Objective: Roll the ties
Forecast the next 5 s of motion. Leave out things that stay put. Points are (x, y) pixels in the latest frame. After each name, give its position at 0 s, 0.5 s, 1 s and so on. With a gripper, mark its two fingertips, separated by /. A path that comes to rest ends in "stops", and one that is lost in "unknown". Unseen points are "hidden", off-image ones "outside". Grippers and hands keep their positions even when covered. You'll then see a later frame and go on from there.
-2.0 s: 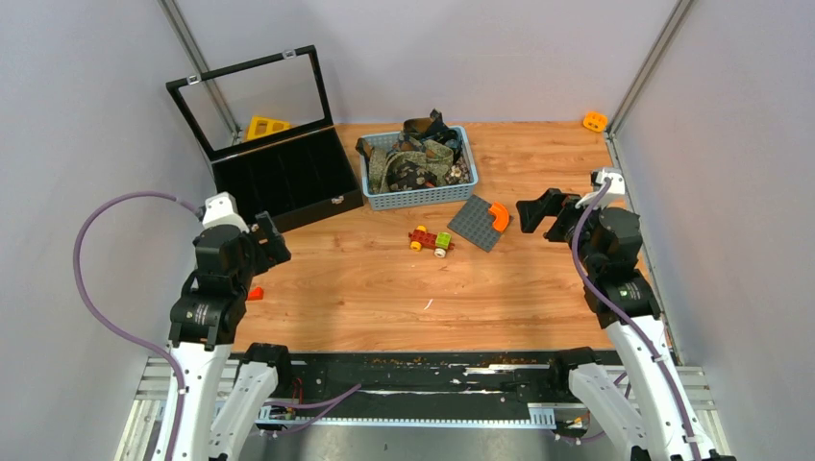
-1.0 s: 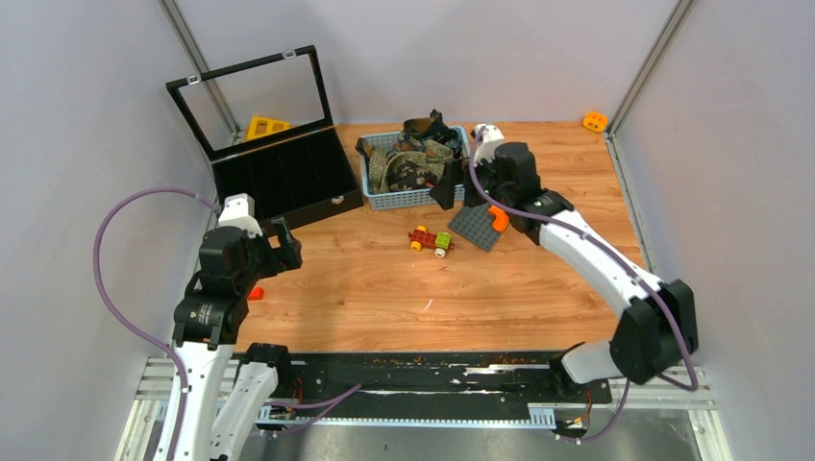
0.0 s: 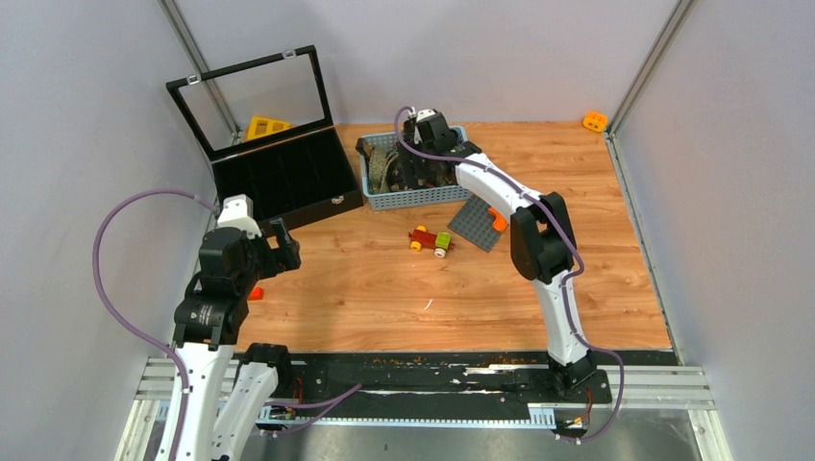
black floral tie: (415, 158) (417, 157) (423, 145) (417, 132) (407, 113) (444, 148) (566, 221) (445, 300) (430, 307) (411, 309) (413, 307)
robot's right gripper: (407, 174)/(431, 168) (419, 165)/(422, 164) (419, 123)/(422, 122) (412, 98)/(415, 97) (416, 67)/(420, 65) (484, 107)/(488, 105) (608, 134)/(613, 131) (388, 242)/(389, 240) (340, 268)/(342, 265) (348, 262)/(373, 243) (417, 304)/(437, 299)

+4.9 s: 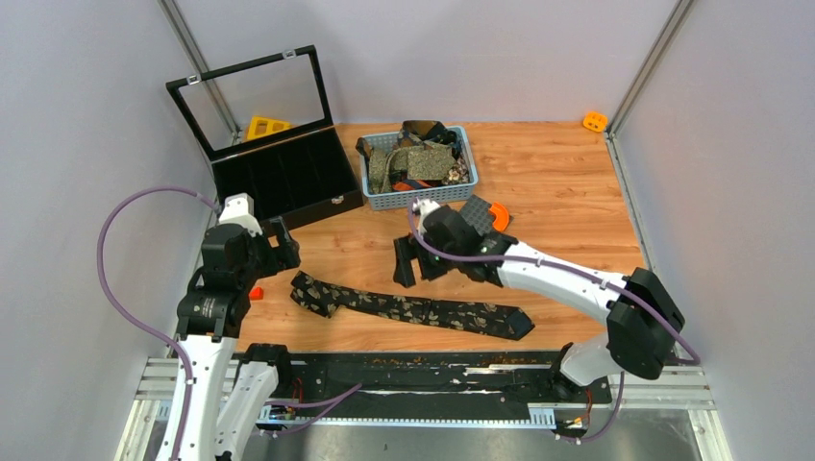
black floral tie: (411, 309) (416, 301) (421, 294) (429, 284) (441, 275) (461, 272) (486, 270) (497, 270) (499, 270) (493, 271) (475, 272)
robot's left gripper: (261, 252)/(297, 244) (262, 253)/(297, 244) (262, 253)/(297, 244) (263, 253)/(297, 244) (289, 259)/(322, 253) (342, 280)/(372, 280) (409, 284)/(436, 290) (421, 280)/(440, 288) (410, 284)/(428, 294) (415, 285)/(415, 285) (359, 254)/(359, 254)
robot's right gripper: (395, 278)/(423, 267) (423, 305)/(441, 302) (439, 277)/(459, 276) (446, 267)/(471, 266) (465, 272)/(485, 277) (494, 258)/(512, 269) (524, 261)/(544, 276) stops

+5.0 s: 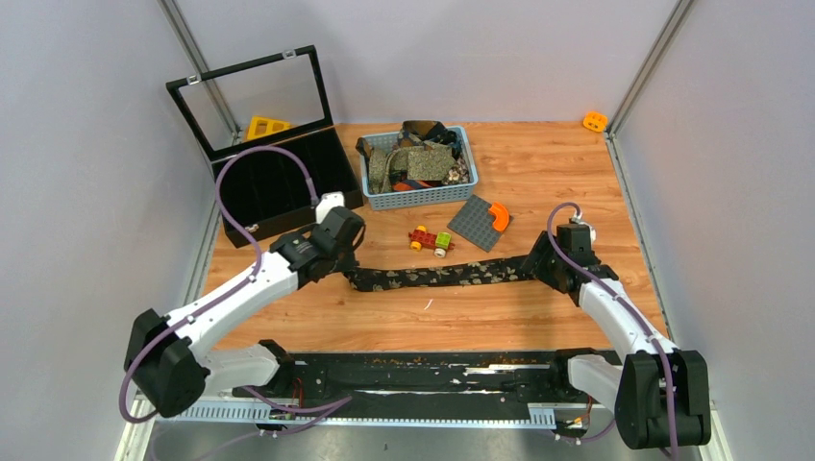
black floral tie: (474, 273) (466, 274) (468, 274) (469, 274) (471, 274) (472, 272) (473, 274) (474, 277) (476, 279) (484, 267) (494, 264)
robot's left gripper: (348, 258)/(348, 258) (301, 276)/(326, 267) (312, 260)/(327, 255) (346, 260)/(351, 259) (350, 263)/(353, 263) (352, 263)/(355, 263) (353, 271)/(355, 270) (363, 283)/(365, 283) (358, 290)/(372, 288) (333, 288)/(359, 284) (321, 294)/(345, 288)
robot's right gripper: (523, 265)/(545, 277) (516, 264)/(538, 274) (457, 278)/(472, 273) (390, 309)/(396, 305) (367, 299)/(371, 296) (369, 282)/(373, 279) (377, 288)/(381, 285) (462, 264)/(477, 265) (514, 264)/(529, 270) (524, 247)/(538, 255) (538, 238)/(553, 247)

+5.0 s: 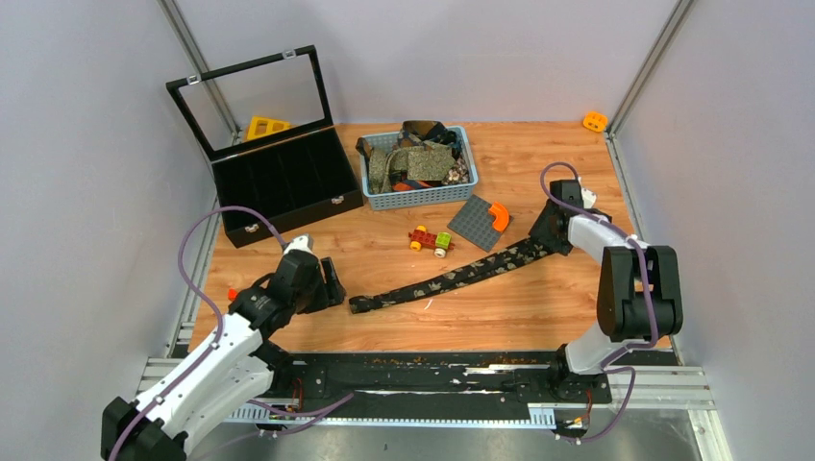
black floral tie: (494, 264) (494, 264) (494, 264) (494, 264) (492, 264) (489, 264) (486, 265) (486, 265) (483, 266) (482, 266) (475, 270)
robot's left gripper: (321, 298)/(345, 292) (343, 305)/(357, 301) (351, 310)/(360, 307) (357, 306)/(357, 306) (352, 307)/(352, 307) (347, 311)/(347, 311) (344, 312)/(344, 312) stops
robot's right gripper: (538, 237)/(556, 248) (527, 218)/(552, 232) (515, 223)/(541, 235) (488, 241)/(512, 247) (425, 272)/(445, 267) (378, 299)/(386, 295) (363, 307)/(365, 306) (353, 310)/(354, 309) (356, 306)/(358, 306) (355, 307)/(356, 306) (343, 312)/(344, 311)

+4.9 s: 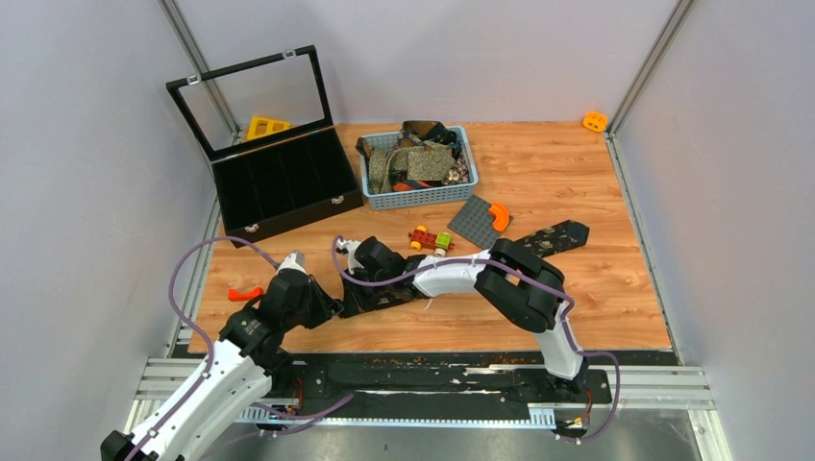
robot's left gripper: (341, 307)/(341, 307) (341, 306)/(341, 306) (344, 303)/(344, 303) (351, 300)/(351, 300) (357, 300)/(357, 300) (360, 302)/(360, 302) (357, 303)/(367, 299) (360, 299)/(360, 299) (355, 302)/(359, 301) (333, 300)/(348, 295) (325, 310)/(339, 304)
robot's right gripper: (343, 311)/(345, 311) (348, 305)/(349, 305) (359, 299)/(360, 299) (359, 302)/(360, 301) (361, 295)/(363, 294) (366, 293)/(370, 291) (364, 295)/(371, 292) (364, 301)/(372, 297) stops

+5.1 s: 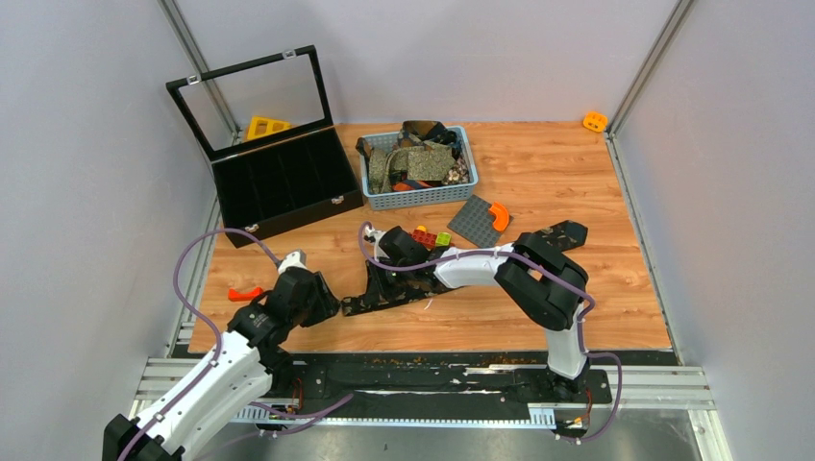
black floral tie: (474, 270) (474, 270) (474, 270) (475, 270) (474, 270) (473, 271) (472, 271) (470, 271) (467, 273) (463, 275) (457, 278)
robot's left gripper: (325, 310)/(339, 304) (332, 310)/(346, 304) (344, 306)/(351, 303) (349, 304)/(349, 304) (349, 306)/(349, 306) (349, 306)/(349, 306) (347, 306)/(347, 306) (346, 306)/(346, 306) (345, 305)/(345, 305) stops
robot's right gripper: (366, 302)/(368, 301) (366, 302)/(367, 301) (365, 302)/(367, 301) (365, 302)/(369, 301) (372, 295)/(375, 293) (365, 303)/(366, 303) (363, 304)/(364, 303) (362, 302)/(363, 301) (359, 305)/(360, 304) (351, 306)/(352, 306) (348, 310)/(349, 310)

